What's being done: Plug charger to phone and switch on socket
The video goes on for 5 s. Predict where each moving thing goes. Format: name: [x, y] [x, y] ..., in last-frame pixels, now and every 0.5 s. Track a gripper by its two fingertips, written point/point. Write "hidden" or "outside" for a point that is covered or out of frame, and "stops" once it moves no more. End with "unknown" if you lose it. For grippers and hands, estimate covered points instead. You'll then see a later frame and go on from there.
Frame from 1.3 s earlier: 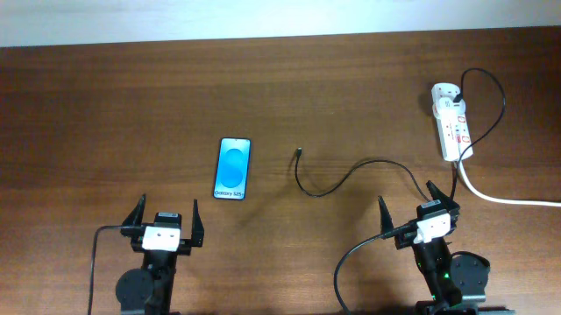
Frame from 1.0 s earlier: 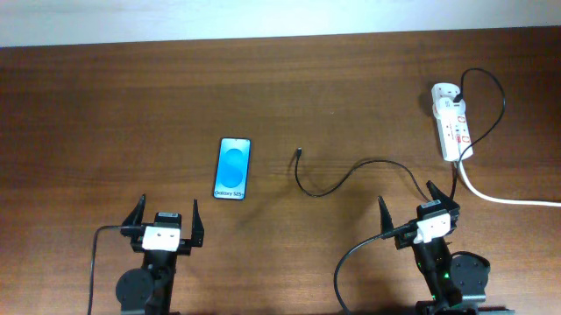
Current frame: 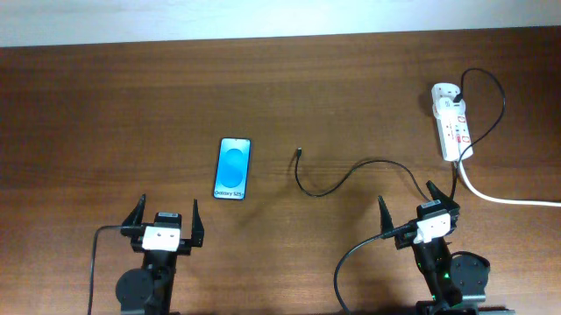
robot's left gripper: [145, 198]/[193, 201] [141, 198]/[190, 200] [154, 201]/[200, 205] [150, 171]/[197, 175] [178, 138]/[218, 142] [189, 152]/[229, 144] [212, 155]/[251, 153] [217, 158]/[255, 159] [215, 164]/[252, 168] [216, 162]/[253, 164] [214, 168]/[252, 171]

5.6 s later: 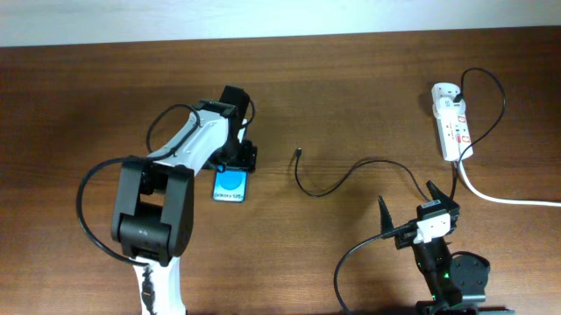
blue-screen Galaxy smartphone: [231, 171] [234, 142] [242, 127] [242, 117] [229, 115] [217, 117] [218, 119] [218, 121] [219, 122] [219, 124] [226, 132]
robot's left gripper: [217, 170]/[247, 172] [221, 129]/[252, 130] [232, 121]/[261, 111] [248, 124]/[265, 98] [224, 128]/[238, 99] [212, 129]/[225, 99] [211, 128]/[226, 100] [211, 130]/[227, 103] [211, 131]/[227, 104] [216, 136]/[228, 104] [221, 149]/[234, 118]
robot's right gripper: [381, 197]/[427, 183] [381, 197]/[427, 183] [381, 197]/[427, 183] [378, 196]/[423, 180] [372, 185]/[408, 174] [368, 128]/[403, 130] [304, 143]/[319, 150] [289, 159]/[302, 163] [289, 156]/[300, 161] [319, 122]/[336, 127] [315, 119]/[331, 126]

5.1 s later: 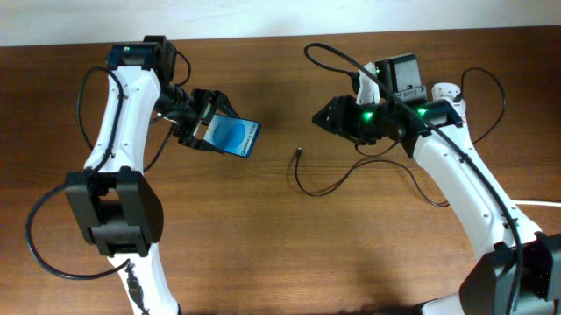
blue-screen Galaxy smartphone: [230, 134] [234, 136] [237, 139] [241, 138] [245, 138] [249, 139] [253, 141] [254, 142] [255, 142] [266, 147] [306, 69]
robot's left gripper: [223, 150]/[237, 119] [227, 152]/[240, 121] [226, 153]/[240, 125] [232, 152]/[246, 123] [238, 151]/[250, 121] [238, 156]/[250, 126] [245, 159]/[259, 129] [251, 157]/[264, 126] [251, 156]/[264, 126] [254, 151]/[264, 127] [274, 98]/[290, 66]
robot's right gripper: [314, 119]/[330, 126] [311, 119]/[326, 127] [302, 122]/[317, 129] [302, 122]/[317, 129] [298, 122]/[313, 129] [298, 122]/[312, 129] [270, 135]/[287, 141] [262, 136]/[272, 140] [263, 140]/[265, 141] [272, 144]/[272, 144] [313, 70]/[313, 71]

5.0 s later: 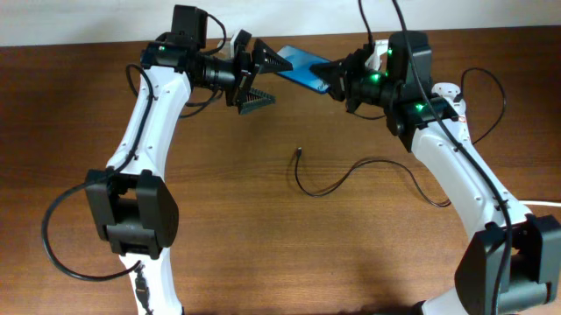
blue-screen Galaxy smartphone: [306, 69] [297, 59] [289, 50] [283, 43] [281, 41] [280, 38] [271, 45] [272, 45] [273, 46] [260, 62] [248, 78]
robot's left gripper: [274, 98]/[290, 66] [277, 83]/[284, 58] [280, 58]/[282, 49] [282, 45]/[282, 43] [281, 44]/[282, 39] [278, 40]/[279, 35] [270, 40]/[273, 29] [271, 40]/[273, 32] [276, 43]/[277, 37] [277, 42]/[277, 41] [253, 66]/[253, 66]
robot's right gripper: [313, 70]/[313, 71] [295, 66]/[295, 66] [289, 56]/[289, 57] [290, 51]/[290, 51] [288, 46]/[288, 47] [286, 43]/[286, 44] [273, 49]/[273, 50] [275, 51]/[275, 51] [278, 52]/[278, 53] [279, 33]/[286, 70] [331, 120]/[362, 134]

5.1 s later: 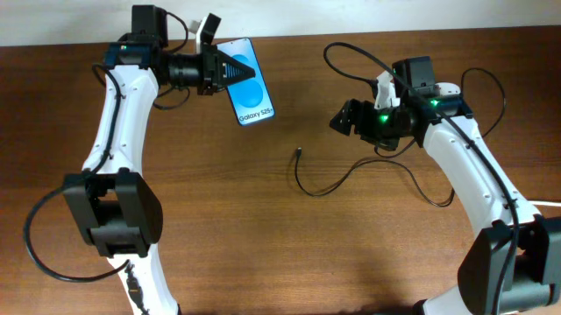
black charger cable plug: [299, 152] [299, 152] [299, 152] [299, 152] [299, 149] [297, 135] [273, 130] [269, 126] stops
robot's left gripper: [253, 73]/[253, 73] [252, 81]/[252, 80] [251, 81]/[251, 81] [251, 82]/[251, 82] [251, 83]/[251, 83] [255, 72]/[255, 72] [256, 65]/[256, 64] [256, 65]/[256, 64] [256, 65]/[256, 64] [261, 66]/[261, 66] [263, 67]/[263, 67]
robot's right gripper: [332, 124]/[361, 136] [312, 135]/[329, 142] [304, 144]/[314, 149] [293, 158]/[300, 161] [297, 160]/[298, 160] [312, 140]/[312, 140] [265, 141]/[265, 141] [270, 134]/[270, 134] [270, 138]/[270, 138] [265, 138]/[265, 138] [270, 134]/[270, 134]

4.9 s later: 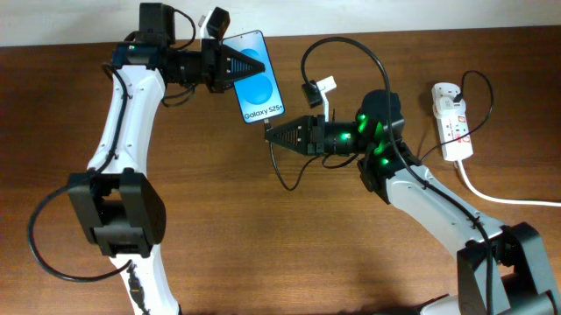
blue-screen Galaxy smartphone: [253, 76] [259, 78] [265, 81] [266, 96] [259, 123] [261, 137] [264, 141] [268, 145] stops
black charger cable plug: [267, 125] [271, 126] [276, 129] [275, 143] [264, 164] [263, 175] [264, 177] stops
robot's left gripper: [263, 67]/[263, 67] [269, 69]/[269, 69] [277, 73]/[277, 73] [280, 77]/[280, 77] [265, 119]/[265, 118] [264, 133]/[264, 133] [267, 131]/[267, 131] [256, 139]/[270, 137] [242, 131]/[257, 129] [176, 82]/[193, 76] [178, 92]/[203, 89]
robot's right gripper: [268, 134]/[268, 135] [271, 135]/[271, 135] [279, 136]/[279, 136] [302, 111]/[304, 115] [339, 144]/[369, 157] [361, 144]/[398, 155] [361, 143]/[398, 155] [361, 143]/[398, 154] [361, 146]/[399, 157] [361, 147]/[399, 157] [361, 152]/[400, 159]

